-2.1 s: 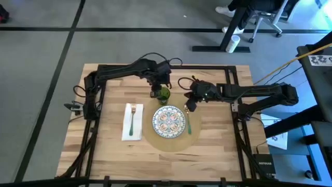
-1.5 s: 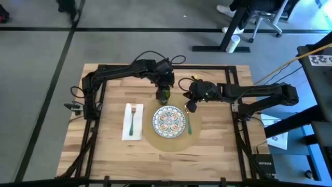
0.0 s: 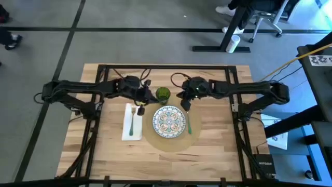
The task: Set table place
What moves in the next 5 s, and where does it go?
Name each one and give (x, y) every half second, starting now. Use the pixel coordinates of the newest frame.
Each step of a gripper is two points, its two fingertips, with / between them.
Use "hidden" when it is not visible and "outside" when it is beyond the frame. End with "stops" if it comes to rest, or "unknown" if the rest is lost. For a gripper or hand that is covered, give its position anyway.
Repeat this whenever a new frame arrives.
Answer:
green glass cup: (163, 96) (163, 96) (163, 96) (163, 96) (164, 96) (166, 96) (170, 94) (179, 88) (189, 89) (194, 92) (196, 93)
left gripper: (158, 102)/(157, 100) (153, 103)/(153, 102) stops
right gripper: (176, 96)/(177, 94) (174, 91)/(174, 87) (167, 92)/(169, 87) (165, 95)/(169, 90) (166, 95)/(169, 91) (168, 94)/(171, 91) (171, 91)/(175, 88) (181, 85)/(184, 82) (190, 86)/(193, 84) (195, 89)/(198, 86) (197, 90)/(200, 88)

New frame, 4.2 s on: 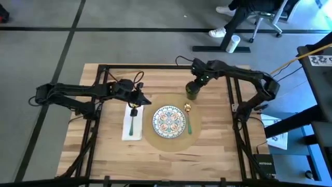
green glass cup: (192, 91) (194, 92) (197, 94) stops
right gripper: (194, 88)/(197, 86) (196, 90)/(199, 87) (198, 91)/(201, 88) (199, 91)/(203, 89) (200, 91)/(203, 89) (200, 91)/(204, 89) (200, 91)/(204, 88) (200, 90)/(204, 87) stops

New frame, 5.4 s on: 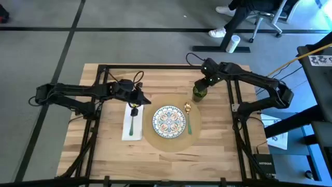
left gripper: (151, 103)/(151, 102) (149, 99)/(149, 98) (146, 96)/(146, 94) (140, 89)/(140, 87) (130, 82)/(130, 79) (127, 77)/(126, 75) (132, 72)/(132, 69) (134, 69)/(133, 67) (136, 68)/(135, 66) (138, 69)/(137, 66) (139, 71)/(139, 68)
right gripper: (201, 86)/(205, 83) (191, 85)/(194, 81) (182, 84)/(183, 79) (169, 84)/(169, 80) (161, 85)/(160, 81) (158, 86)/(157, 82) stops

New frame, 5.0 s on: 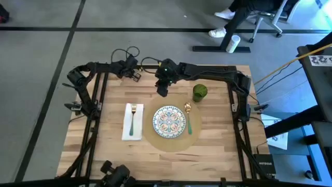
left gripper: (139, 71)/(139, 68) (146, 74)/(147, 72) (148, 75)/(148, 72) (151, 79)/(152, 76) (154, 82)/(155, 80) (148, 79)/(148, 77) (134, 74)/(134, 72) (129, 77)/(129, 75) (128, 81)/(128, 78) stops
right gripper: (157, 87)/(156, 84) (157, 87)/(156, 84) (158, 87)/(156, 84) (158, 88)/(157, 84) (158, 88)/(157, 85) (158, 88)/(157, 84) (151, 84)/(151, 81) (147, 83)/(146, 79) (144, 86)/(143, 82) (145, 88)/(144, 84) (146, 90)/(145, 86)

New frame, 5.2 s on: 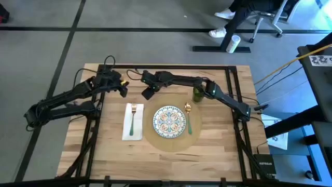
left gripper: (129, 84)/(128, 82) (129, 84)/(128, 82) (129, 83)/(128, 81) (129, 83)/(129, 81) (130, 82)/(129, 81) (130, 82)/(129, 81) (130, 82)/(129, 81) (130, 82)/(129, 81) (130, 82)/(129, 81) (132, 81)/(131, 78) (135, 76)/(134, 73)
right gripper: (146, 90)/(145, 87) (140, 86)/(140, 82) (139, 79)/(139, 76) (139, 77)/(139, 73) (139, 78)/(138, 74) (139, 79)/(139, 75) (141, 80)/(141, 76) (144, 83)/(143, 80) (143, 88)/(142, 84) (146, 84)/(145, 81) (149, 78)/(149, 74)

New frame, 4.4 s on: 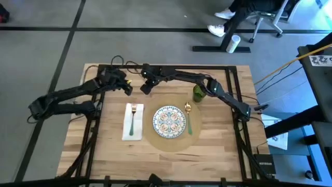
left gripper: (131, 82)/(131, 79) (134, 76)/(134, 74) (136, 74)/(136, 72) (140, 71)/(139, 69) (141, 69)/(140, 67) (141, 68)/(141, 65) (143, 69)/(142, 66) (145, 72)/(145, 69) (145, 74)/(145, 71) (140, 76)/(139, 73) (134, 77)/(134, 75)
right gripper: (145, 86)/(144, 82) (149, 78)/(149, 74) (149, 79)/(149, 75) (149, 83)/(148, 79) (148, 84)/(148, 80) (148, 84)/(148, 80) (149, 85)/(148, 81) (150, 85)/(149, 81) (150, 86)/(149, 82) (148, 86)/(148, 82) (147, 86)/(146, 82)

